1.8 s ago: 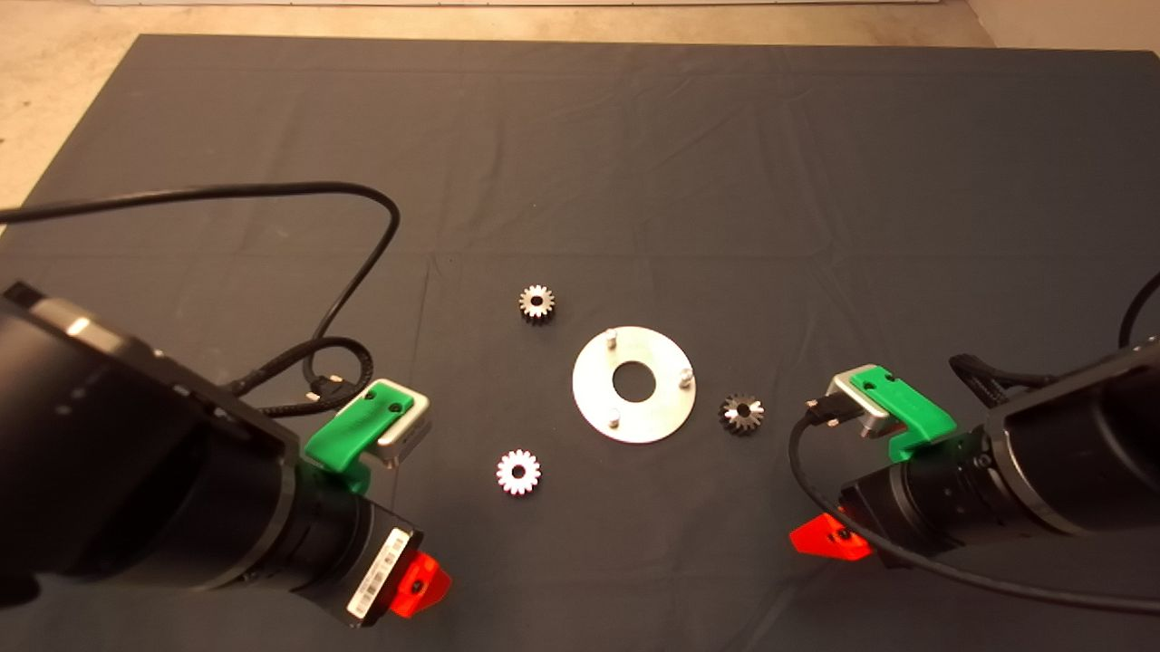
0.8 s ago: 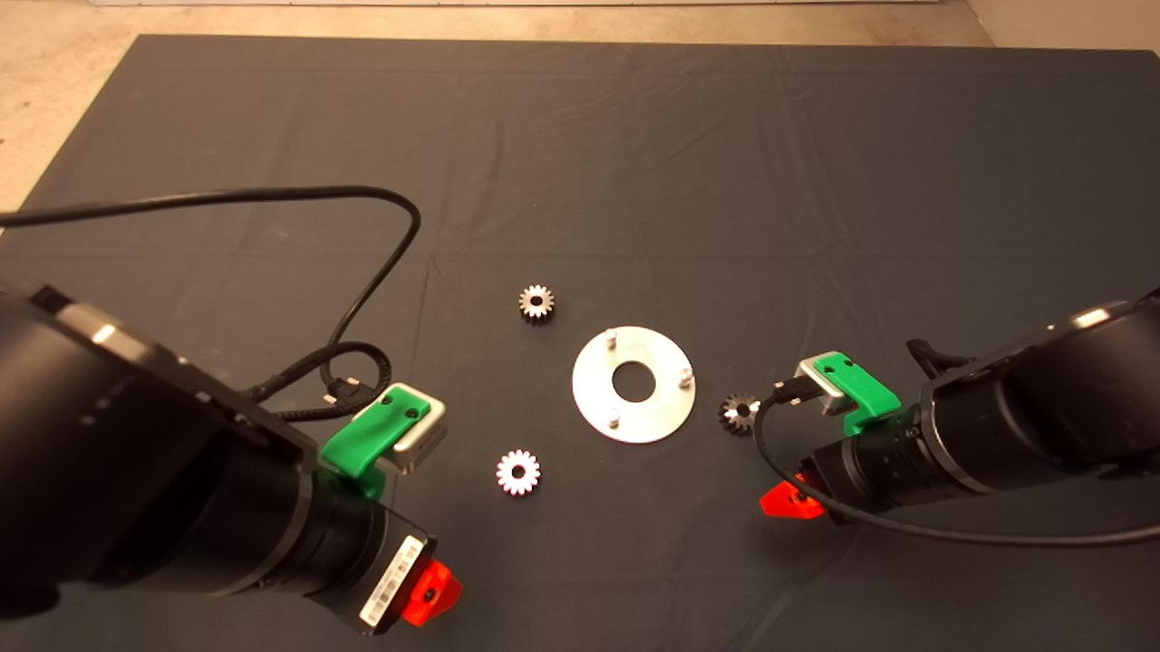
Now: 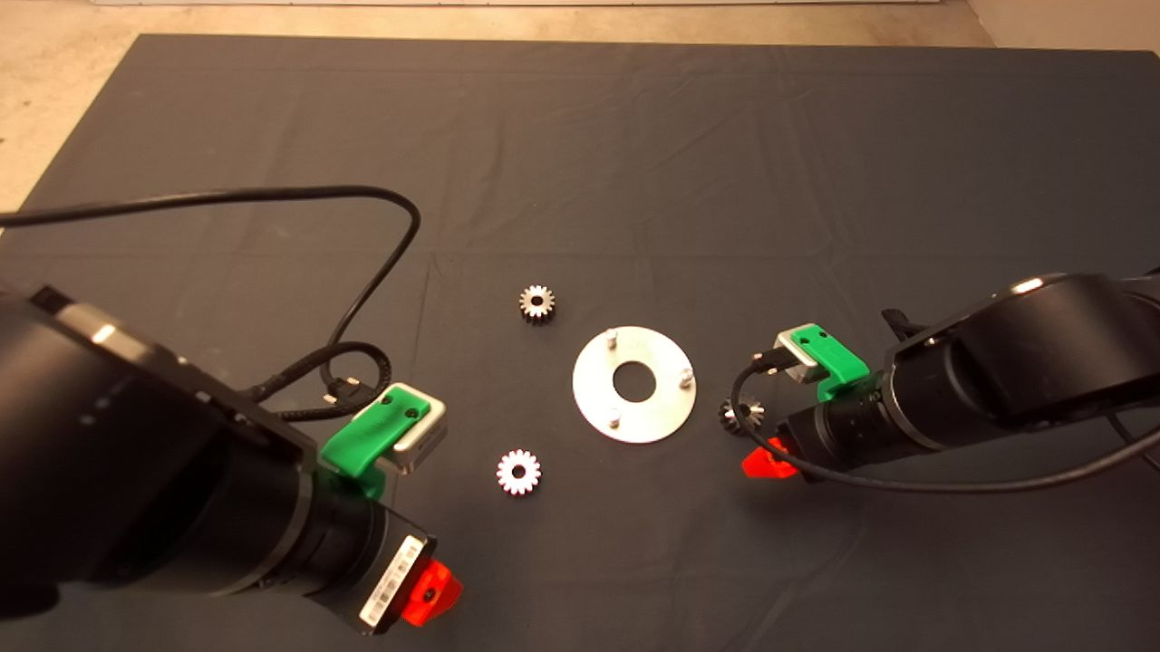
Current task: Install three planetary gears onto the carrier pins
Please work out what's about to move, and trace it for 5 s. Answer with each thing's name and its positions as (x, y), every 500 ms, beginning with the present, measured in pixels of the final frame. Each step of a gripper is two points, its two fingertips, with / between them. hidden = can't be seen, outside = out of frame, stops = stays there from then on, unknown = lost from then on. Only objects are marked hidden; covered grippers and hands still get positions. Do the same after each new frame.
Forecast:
robot's right gripper: (753, 464)/(830, 436) (746, 450)/(822, 423) (744, 447)/(819, 418) (741, 449)/(814, 421) (739, 438)/(812, 411) (732, 432)/(804, 405) (725, 436)/(796, 409) (702, 428)/(772, 402) (700, 433)/(767, 407) (703, 439)/(763, 416) (705, 441)/(761, 419)

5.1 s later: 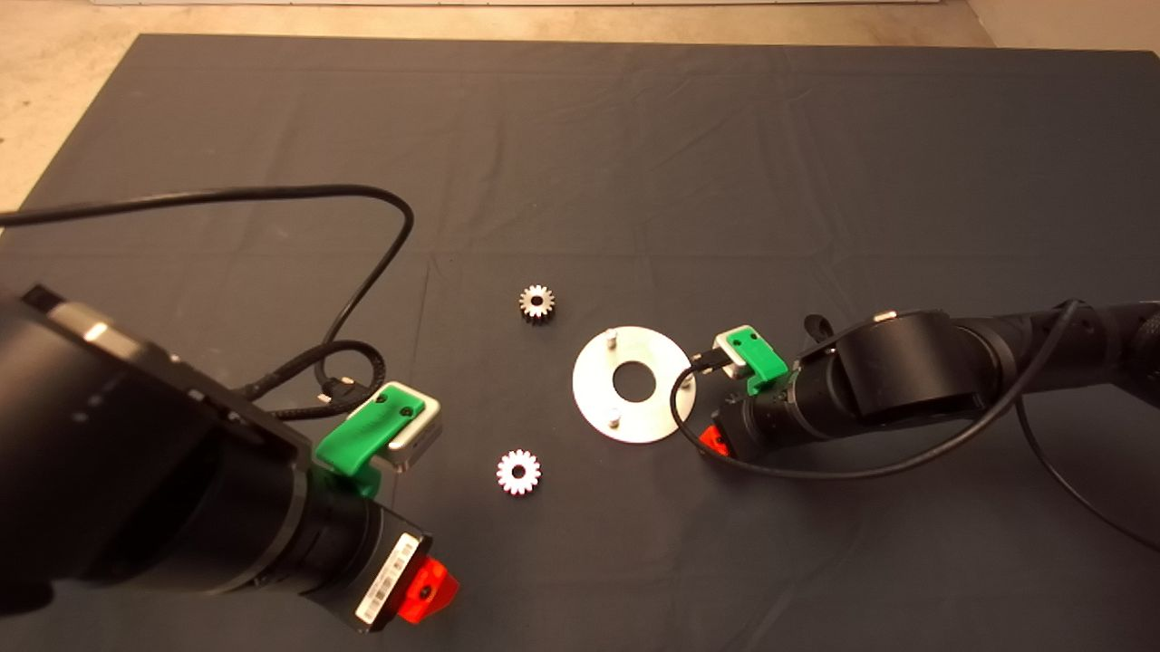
robot's right gripper: (705, 441)/(761, 418) (708, 435)/(756, 415) (710, 429)/(754, 410) (715, 423)/(752, 406) (720, 416)/(749, 403) (721, 415)/(747, 403) (724, 366)/(750, 354) (726, 346)/(753, 334) (720, 347)/(747, 335) (699, 344)/(726, 332) (693, 353)/(720, 340)

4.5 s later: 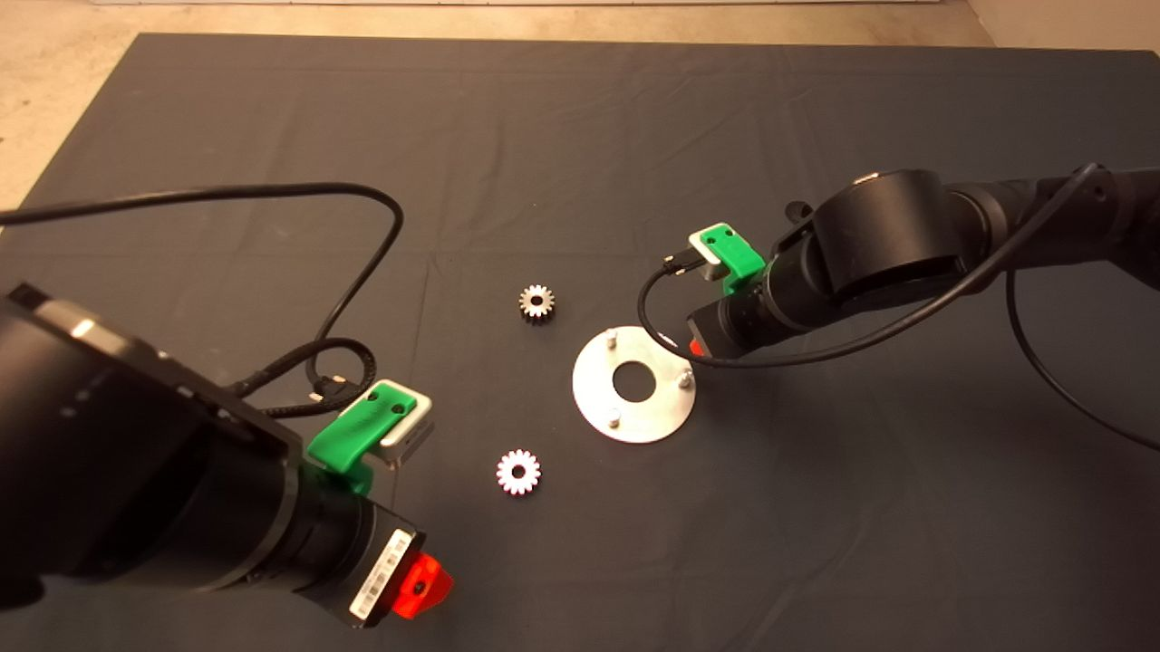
robot's right gripper: (699, 344)/(725, 332) (693, 354)/(720, 341) (691, 373)/(717, 359) (689, 391)/(715, 378) (685, 393)/(711, 380) (676, 386)/(702, 374) (674, 383)/(700, 370) (674, 380)/(700, 368) stops

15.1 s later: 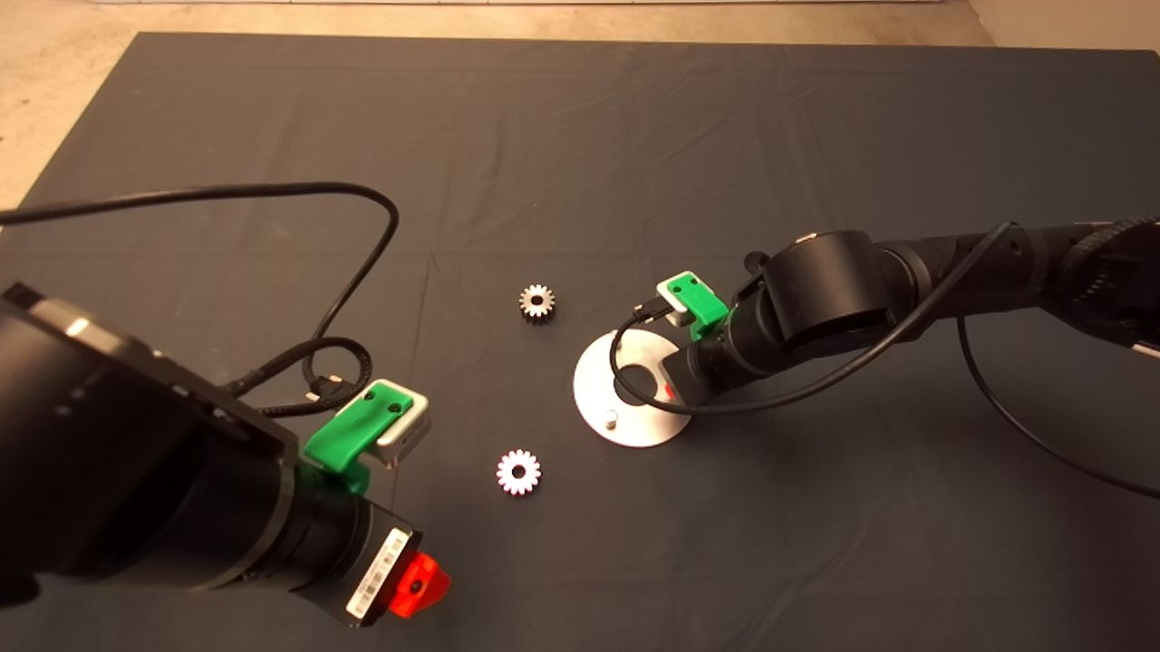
robot's left gripper: (327, 530)/(432, 584) (327, 530)/(432, 584) (327, 530)/(432, 584) (328, 530)/(432, 584) (328, 530)/(432, 584) (329, 530)/(432, 584) (329, 531)/(433, 584) (343, 531)/(445, 591) (380, 518)/(478, 576) (421, 526)/(513, 583) (448, 508)/(533, 565)
robot's right gripper: (673, 387)/(700, 374) (673, 387)/(700, 374) (669, 389)/(704, 372) (666, 392)/(708, 370) (696, 397)/(748, 366) (792, 448)/(849, 418) (786, 470)/(841, 442) (785, 473)/(839, 444) (795, 460)/(850, 433) (800, 454)/(856, 427) (802, 455)/(858, 428)

